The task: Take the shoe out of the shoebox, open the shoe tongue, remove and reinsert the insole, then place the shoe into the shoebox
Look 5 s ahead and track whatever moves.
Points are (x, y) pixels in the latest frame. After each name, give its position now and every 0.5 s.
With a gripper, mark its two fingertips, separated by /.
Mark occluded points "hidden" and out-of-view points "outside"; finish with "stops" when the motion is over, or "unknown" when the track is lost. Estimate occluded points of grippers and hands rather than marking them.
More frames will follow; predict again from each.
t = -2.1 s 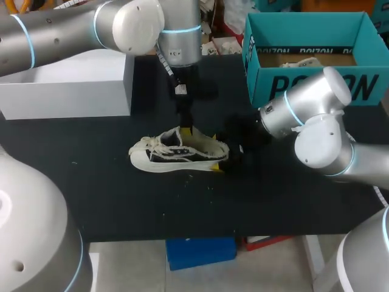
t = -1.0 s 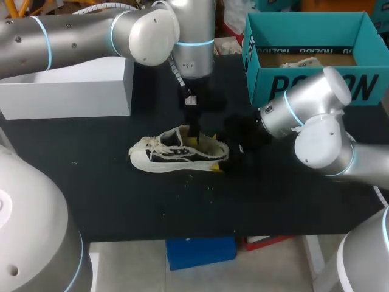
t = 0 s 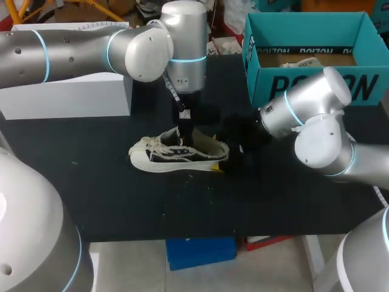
robot's left gripper: (189, 158)/(189, 158) (189, 164)/(189, 164) (189, 167)/(189, 167) (191, 160)/(190, 167) (188, 159)/(188, 168) (185, 157)/(185, 170) (183, 154)/(184, 168) (182, 149)/(184, 161) (183, 154)/(184, 156) (186, 154)/(186, 155) (184, 149)/(184, 150)

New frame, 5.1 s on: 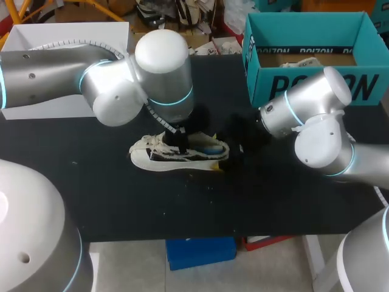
blue and white insole: (182, 155) (182, 153) (182, 152) (182, 153) (182, 154) (183, 153) (183, 153) (185, 142) (193, 115) (193, 106) (193, 100)
robot's left gripper: (183, 147)/(183, 148) (182, 144)/(182, 144) (187, 144)/(187, 144) (190, 142)/(191, 152) (193, 137)/(196, 162) (202, 139)/(204, 157) (205, 147)/(206, 150) (202, 134)/(202, 136) (207, 102)/(208, 104) (197, 81)/(198, 82) (197, 80)/(197, 81)

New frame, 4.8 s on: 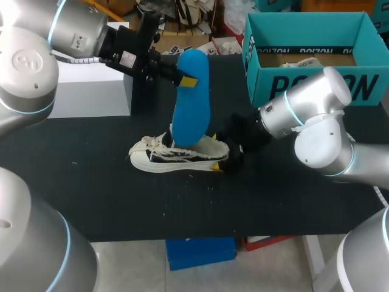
blue and white insole: (192, 100) (194, 90) (193, 78) (192, 75) stops
robot's left gripper: (197, 82)/(197, 83) (192, 69)/(191, 69) (192, 51)/(191, 52) stops
robot's right gripper: (210, 169)/(209, 148) (210, 169)/(209, 148) (210, 169)/(209, 148) (210, 169)/(209, 148) (223, 171)/(221, 148) (226, 169)/(225, 145) (223, 165)/(223, 141) (221, 164)/(222, 141) (218, 162)/(219, 138) (218, 163)/(221, 138) (223, 162)/(224, 137)

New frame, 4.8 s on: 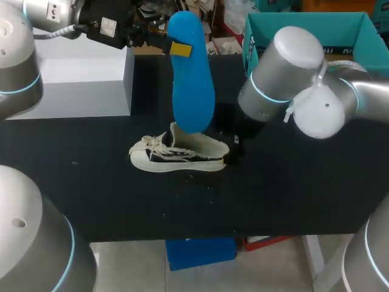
robot's right gripper: (222, 163)/(223, 138) (225, 162)/(225, 138) (226, 163)/(226, 138) (229, 165)/(229, 140) (225, 159)/(225, 134) (220, 154)/(220, 128) (214, 146)/(212, 121) (197, 144)/(195, 120) (189, 145)/(188, 122) (185, 142)/(183, 129) (184, 136)/(183, 135)

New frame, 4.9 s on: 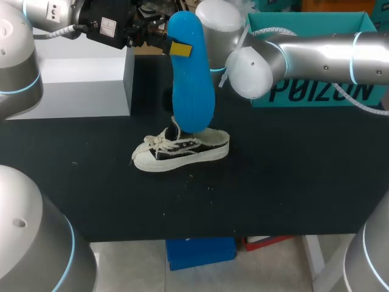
black and white canvas sneaker: (181, 147) (181, 134) (186, 122) (196, 116) (198, 123) (198, 134) (199, 139) stops
blue and white insole: (191, 74) (191, 74) (191, 74) (191, 74) (189, 78) (178, 87) (178, 84) (183, 80) (188, 77) stops
robot's right gripper: (184, 136)/(183, 135) (181, 131)/(181, 130) (194, 110)/(194, 109) (203, 106)/(204, 105) (208, 115)/(209, 115) (205, 127)/(206, 127) (205, 131)/(205, 131) (195, 130)/(213, 130) (197, 117)/(225, 121) (204, 117)/(230, 122) (216, 101)/(239, 111)

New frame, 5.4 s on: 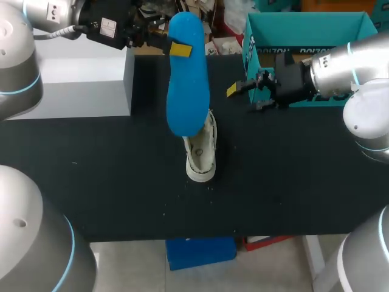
blue and white insole: (188, 77) (188, 77) (193, 83) (197, 88) (194, 105) (181, 135) (171, 155) (174, 168) (182, 172) (180, 150) (179, 137)
robot's left gripper: (191, 50)/(190, 51) (191, 50)/(190, 51) (196, 52)/(196, 54) (200, 81)/(200, 83) (202, 90)/(201, 93) (181, 143)/(181, 146) (171, 174)/(171, 177) (177, 188)/(177, 190) (185, 200)/(185, 201) (183, 176)/(183, 177) (188, 154)/(188, 155)
robot's right gripper: (228, 94)/(243, 108) (233, 89)/(240, 104) stops

